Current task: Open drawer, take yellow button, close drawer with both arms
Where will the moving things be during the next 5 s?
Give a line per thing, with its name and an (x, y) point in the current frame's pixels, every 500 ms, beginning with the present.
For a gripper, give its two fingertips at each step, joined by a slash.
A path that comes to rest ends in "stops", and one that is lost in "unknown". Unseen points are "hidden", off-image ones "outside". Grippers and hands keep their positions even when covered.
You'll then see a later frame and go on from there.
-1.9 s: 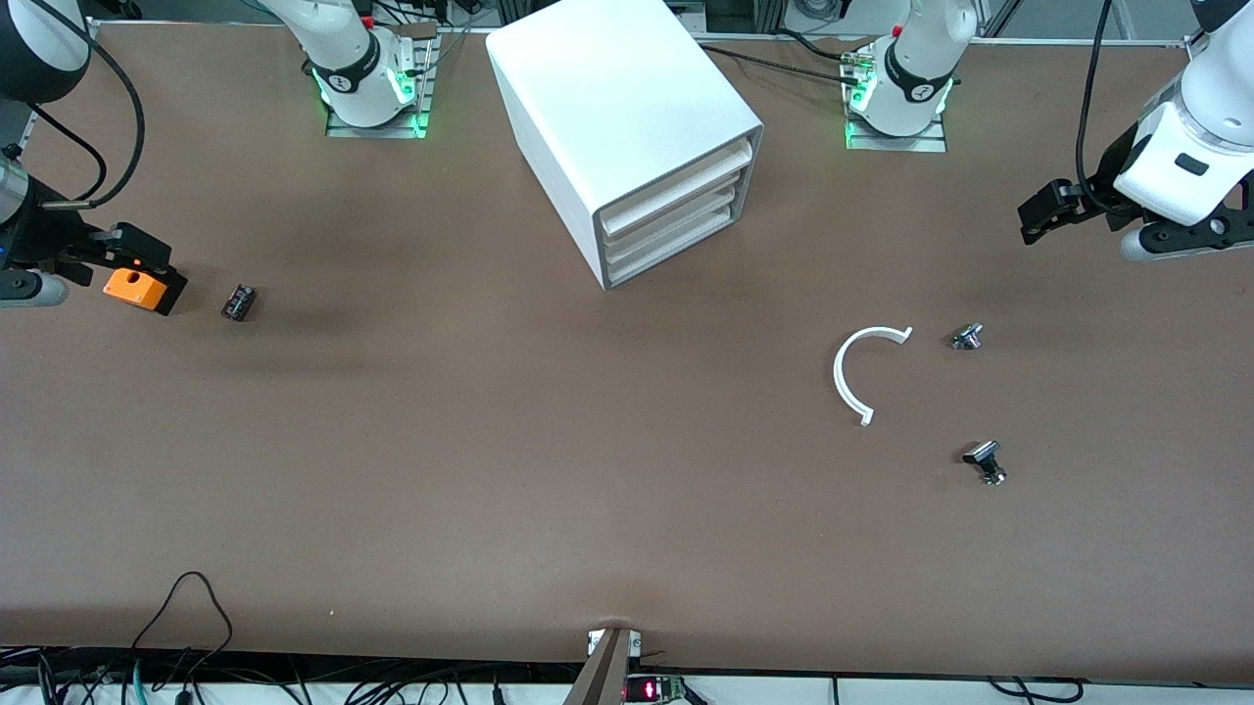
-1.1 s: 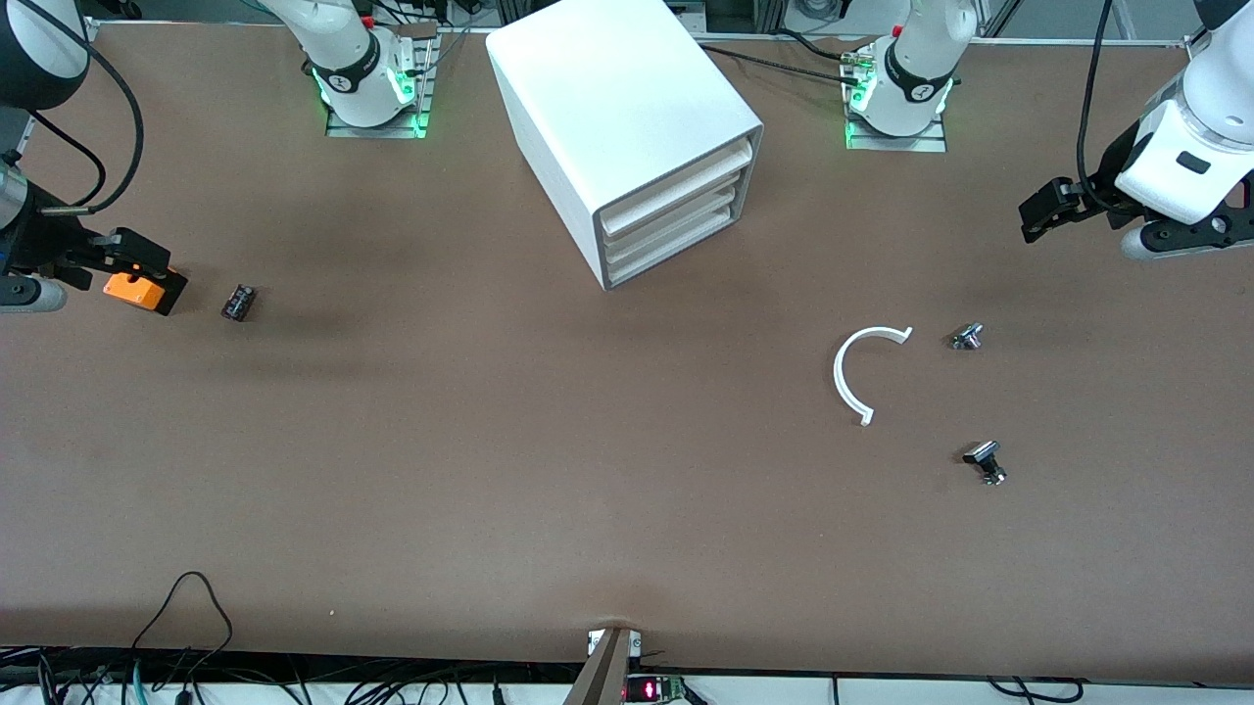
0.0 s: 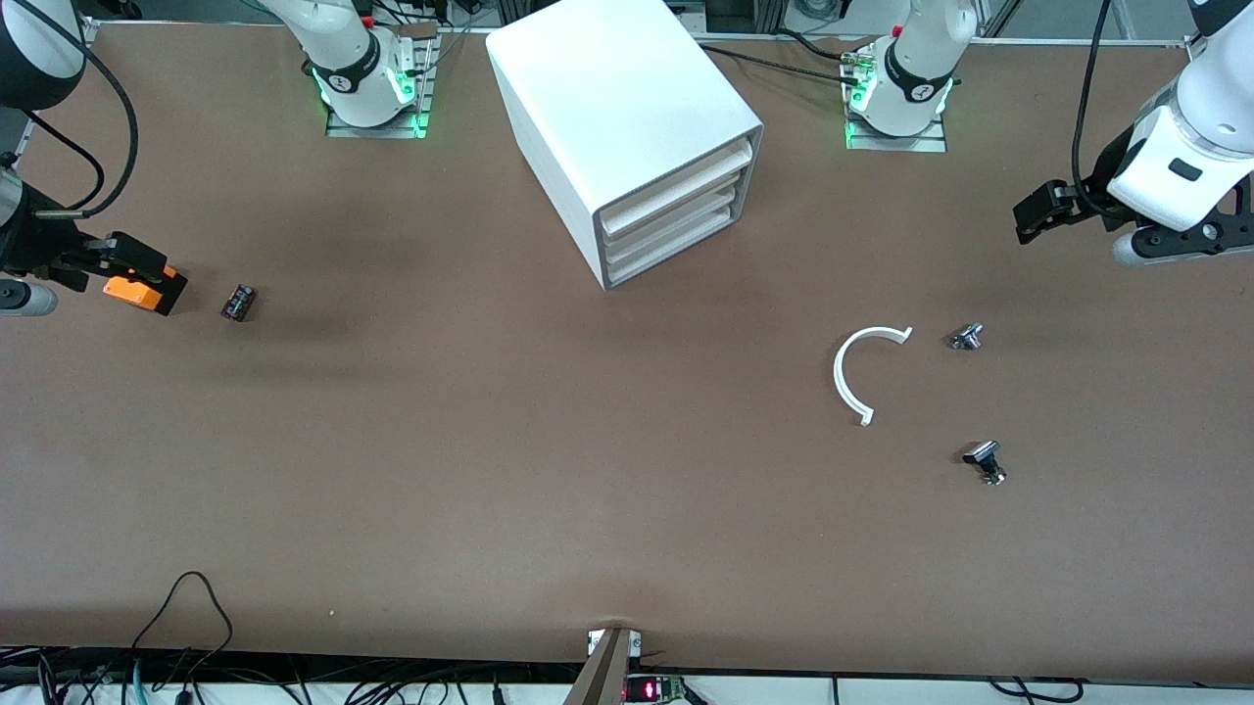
white top drawer: (641, 133) (641, 133) (641, 133) (641, 133) (641, 133) (641, 133) (652, 148) (695, 207) (713, 234) stops
yellow push button with black body: hidden hidden hidden hidden hidden hidden hidden (697, 227) (715, 258) stops
robot's left gripper: (1022, 236)/(1100, 225) (960, 249)/(1033, 244) (867, 247)/(917, 250) (768, 211)/(801, 210) (707, 189)/(738, 196) (688, 176)/(715, 182) (695, 181)/(708, 184) (746, 249)/(754, 251) (770, 293)/(783, 296) (795, 304)/(829, 316) (936, 312)/(982, 327)
robot's right gripper: (88, 284)/(164, 287) (90, 285)/(166, 287) (95, 284)/(171, 286) (139, 296)/(213, 294) (196, 298)/(272, 288) (186, 297)/(264, 287) (186, 313)/(261, 296) (255, 333)/(327, 307) (467, 331)/(524, 287) (575, 321)/(618, 270) (668, 279)/(691, 225)

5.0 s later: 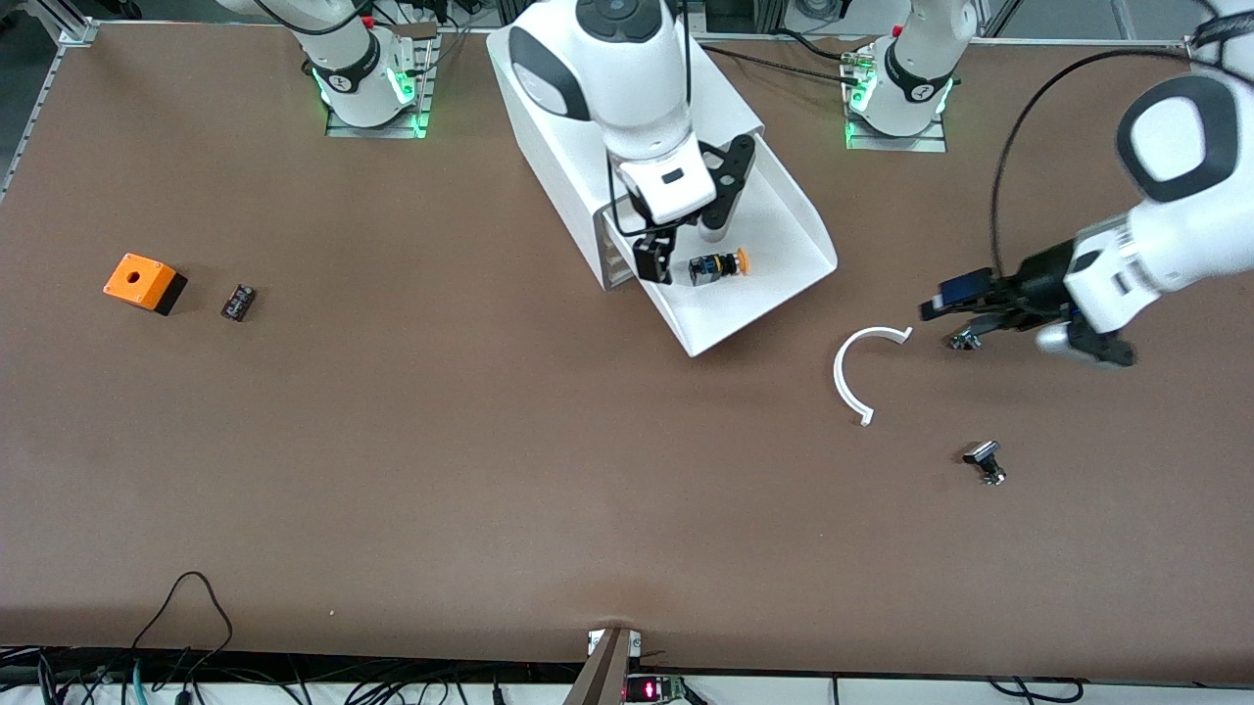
yellow push button with black body: (719, 266) (719, 266) (719, 266) (719, 266) (719, 267) (719, 270) (716, 272) (716, 271) (726, 263) (704, 279) (626, 335)
robot's left gripper: (925, 314)/(970, 328) (1051, 237)/(1126, 250) (1042, 226)/(1118, 228) stops
robot's right gripper: (664, 282)/(688, 228) (682, 281)/(692, 228) (692, 287)/(694, 235) (700, 295)/(701, 244) (705, 286)/(705, 253) (700, 287)/(700, 264) (702, 277)/(702, 257) (703, 274)/(703, 256) (715, 260)/(716, 242) (712, 261)/(715, 243) (601, 335)/(613, 316)

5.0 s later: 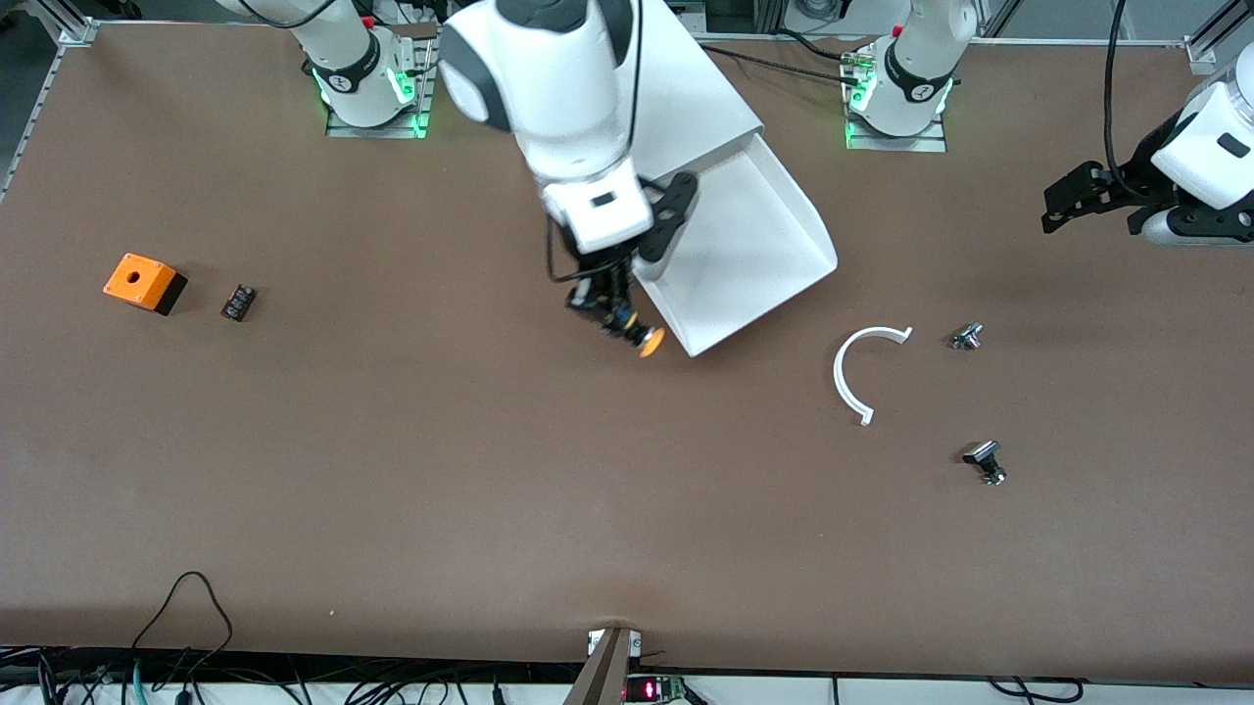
white top drawer: (717, 241) (717, 241) (717, 241) (717, 241) (717, 241) (714, 237) (710, 232) (706, 227) (681, 191) (649, 145) (641, 133)
yellow push button with black body: (635, 331) (498, 395) (414, 410) (355, 407) (330, 406) (323, 402) (317, 395) (311, 388) stops
robot's left gripper: (1046, 227)/(1124, 228) (1047, 227)/(1124, 229) (1049, 246)/(1127, 248) (1022, 258)/(1098, 263) (1005, 276)/(1076, 277) (940, 314)/(1002, 298) (840, 329)/(891, 304) (772, 318)/(816, 289) (723, 281)/(765, 252) (687, 235)/(732, 210) (680, 219)/(726, 196)
robot's right gripper: (610, 330)/(621, 310) (478, 387)/(495, 369) (386, 405)/(405, 391) (326, 396)/(344, 385) (304, 399)/(323, 389) (291, 387)/(308, 377) (282, 377)/(309, 363) (258, 384)/(308, 363) (241, 384)/(297, 368) (244, 367)/(305, 359) (173, 343)/(241, 340)

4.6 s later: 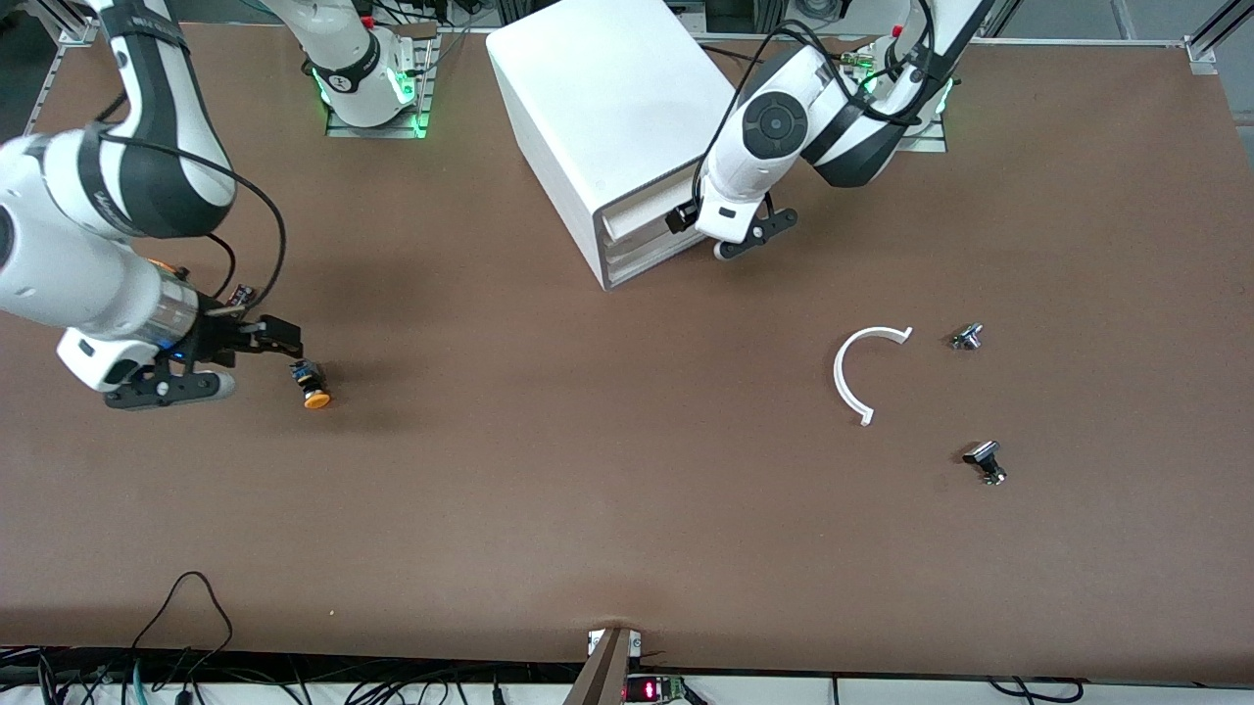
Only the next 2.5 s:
robot's left gripper: (681, 225)/(726, 201) (680, 219)/(726, 196) (695, 231)/(743, 210) (818, 292)/(875, 277) (975, 267)/(1048, 267) (1052, 226)/(1134, 232)
robot's right gripper: (233, 360)/(296, 353) (165, 341)/(234, 338) (116, 306)/(191, 305) (89, 289)/(163, 292) (86, 291)/(161, 293) (100, 290)/(175, 290)

